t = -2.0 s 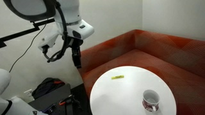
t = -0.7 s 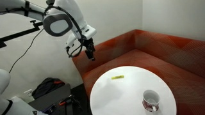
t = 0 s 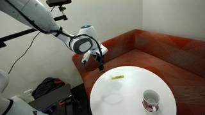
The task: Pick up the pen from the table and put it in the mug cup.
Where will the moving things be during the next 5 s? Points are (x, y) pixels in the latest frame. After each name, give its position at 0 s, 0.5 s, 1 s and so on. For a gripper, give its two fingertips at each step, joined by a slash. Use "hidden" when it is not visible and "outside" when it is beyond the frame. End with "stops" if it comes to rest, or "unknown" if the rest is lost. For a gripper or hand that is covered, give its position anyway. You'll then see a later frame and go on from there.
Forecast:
yellow highlighter pen: (118, 77) (118, 77) (118, 77) (118, 77) (118, 77) (118, 77) (118, 77) (116, 76) (114, 76) (110, 75) (110, 75)
gripper: (104, 71)/(105, 64) (105, 72)/(105, 64) (106, 74)/(105, 66) (110, 76)/(109, 69) (115, 78)/(114, 71) (119, 77)/(118, 70) (120, 78)/(119, 73) (120, 76)/(120, 75) (118, 77)/(117, 75) (113, 76)/(113, 74) (112, 76)/(111, 74)

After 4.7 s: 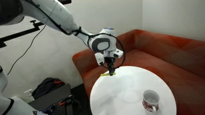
yellow highlighter pen: (108, 74) (111, 76) (115, 76) (119, 75) (125, 74) (131, 73) (139, 77) (146, 80) (152, 85) (155, 90) (155, 95)
gripper: (112, 75)/(111, 74) (115, 77)/(114, 75) (120, 77)/(120, 75) (122, 76)/(123, 75) (127, 75)/(128, 73) (131, 74)/(133, 72) (138, 78)/(140, 76) (147, 80)/(151, 78) (154, 84)/(156, 81) (156, 91)/(159, 89) (157, 97)/(159, 95)

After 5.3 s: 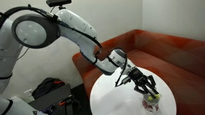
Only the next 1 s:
gripper: (155, 98)/(158, 95) (152, 92)/(161, 83) (156, 78)/(169, 66)

